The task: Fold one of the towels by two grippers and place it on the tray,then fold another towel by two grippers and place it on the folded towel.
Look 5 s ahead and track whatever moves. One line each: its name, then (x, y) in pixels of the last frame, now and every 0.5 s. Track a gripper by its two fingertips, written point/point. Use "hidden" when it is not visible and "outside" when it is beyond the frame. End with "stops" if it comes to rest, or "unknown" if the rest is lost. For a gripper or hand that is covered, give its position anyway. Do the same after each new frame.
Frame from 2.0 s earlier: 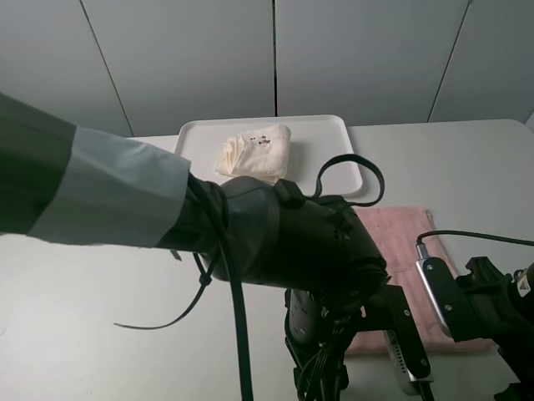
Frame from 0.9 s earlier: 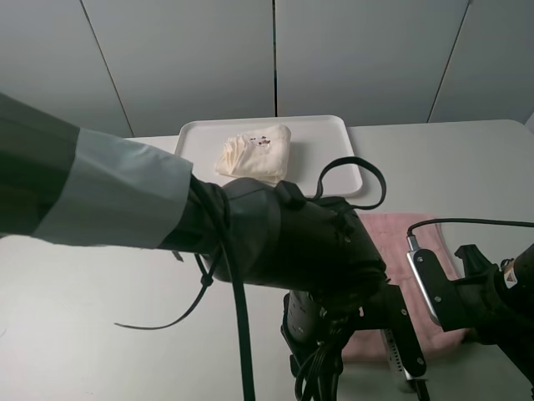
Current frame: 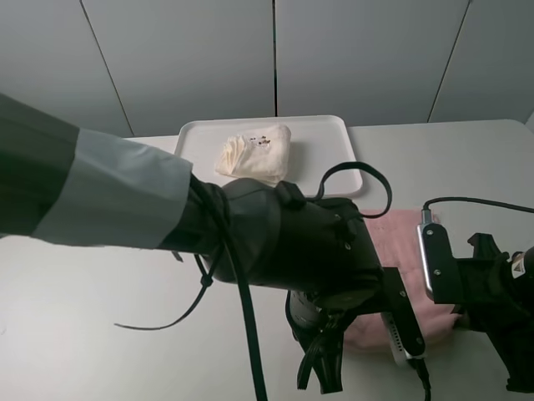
pink towel: (385, 279) (385, 274) (383, 265) (381, 256) (379, 247) (376, 236) (374, 225) (378, 226) (379, 218) (381, 231) (381, 231)
left gripper: (317, 326)/(323, 326) (318, 310)/(324, 310) (314, 297)/(319, 297) (310, 284)/(315, 285) (307, 267)/(312, 268) (305, 240)/(311, 241) (305, 216)/(310, 217) (306, 215)/(311, 216) (302, 205)/(307, 206) (277, 206)/(310, 220) (245, 203)/(302, 225)
right gripper: (453, 315)/(456, 322) (456, 306)/(457, 315) (452, 299)/(454, 306) (449, 293)/(451, 298) (444, 279)/(446, 283) (435, 244)/(438, 248) (427, 215)/(431, 218) (427, 211)/(431, 214) (426, 202)/(431, 206) (412, 195)/(451, 200) (400, 181)/(463, 184)

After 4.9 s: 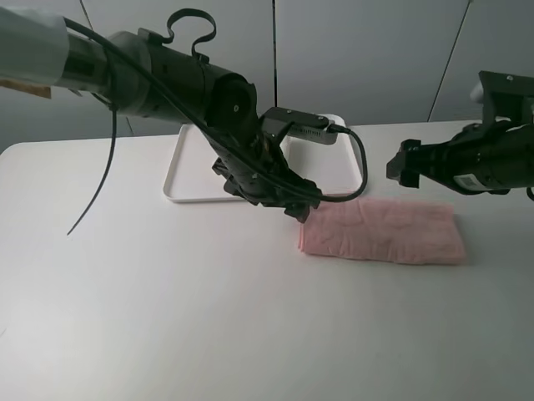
left gripper: (244, 198)/(302, 222) (249, 219)/(301, 234) (261, 216)/(310, 222) (257, 217)/(307, 222) (256, 224)/(305, 228) (260, 231)/(308, 234) (258, 232)/(306, 236) (257, 232)/(304, 237) stops
right gripper: (389, 176)/(451, 180) (434, 194)/(503, 193) (450, 212)/(520, 210) (447, 220)/(515, 218) (443, 230)/(510, 228) (442, 232)/(508, 229) (440, 240)/(504, 238) (432, 243)/(491, 245) (427, 243)/(477, 247) (427, 241)/(465, 244) (428, 239)/(450, 240)

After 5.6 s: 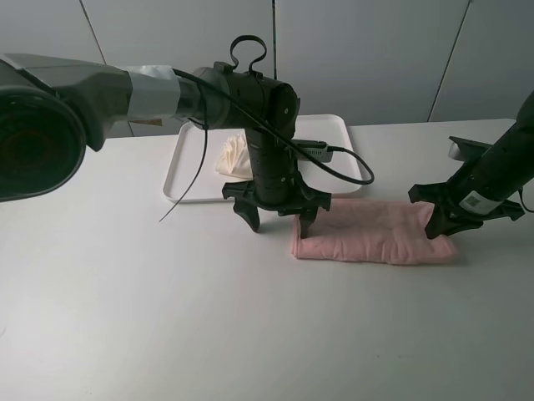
pink towel: (373, 231) (363, 229) (347, 221) (333, 223) (329, 225) stops
left gripper: (256, 231)/(302, 238) (254, 231)/(301, 238) (254, 230)/(300, 239) (254, 231)/(300, 239) (251, 230)/(296, 238) (253, 231)/(298, 238) (254, 231)/(299, 238) (237, 207)/(283, 215) (218, 172)/(263, 178) (212, 161)/(255, 168) (209, 162)/(251, 171)
right gripper: (428, 237)/(434, 236) (407, 218)/(413, 217) (378, 193)/(385, 195) (345, 199)/(350, 201) (335, 203)/(340, 206) (323, 203)/(328, 207) (321, 204)/(326, 208) (322, 205)/(327, 209) (317, 197)/(334, 211) (314, 184)/(336, 209) (336, 191)/(362, 216)

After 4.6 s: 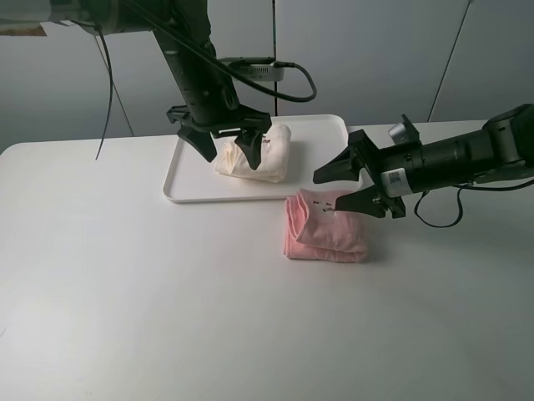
pink towel: (325, 226) (325, 226) (322, 226) (317, 227) (310, 165) (303, 87) (267, 69) (240, 96) (249, 149) stops
left gripper: (211, 162)/(255, 170) (208, 163)/(251, 171) (208, 163)/(250, 173) (208, 163)/(249, 174) (188, 156)/(226, 165) (164, 147)/(197, 153) (145, 152)/(178, 157) (145, 155)/(178, 160) (143, 154)/(176, 160) (143, 155)/(176, 160) outside
right gripper: (314, 180)/(335, 207) (338, 200)/(365, 223) (338, 219)/(359, 236) (333, 229)/(339, 237) (323, 164)/(327, 169) (313, 79)/(317, 84) (276, 56)/(281, 60) (249, 83)/(254, 87) (253, 138)/(265, 144) (243, 141)/(279, 153) (305, 131)/(357, 130)

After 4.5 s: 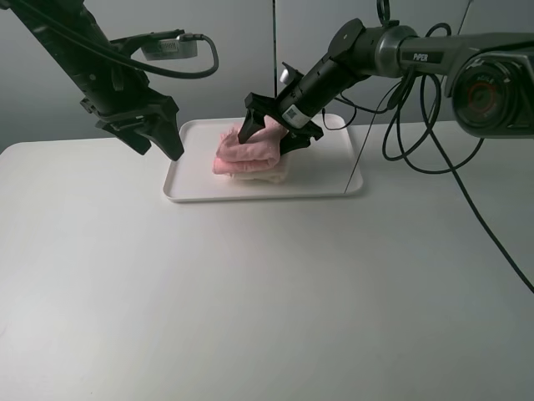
right gripper: (240, 141)/(276, 154) (303, 131)/(353, 131) (365, 121)/(431, 108) (400, 115)/(474, 95) outside outside outside outside outside outside outside

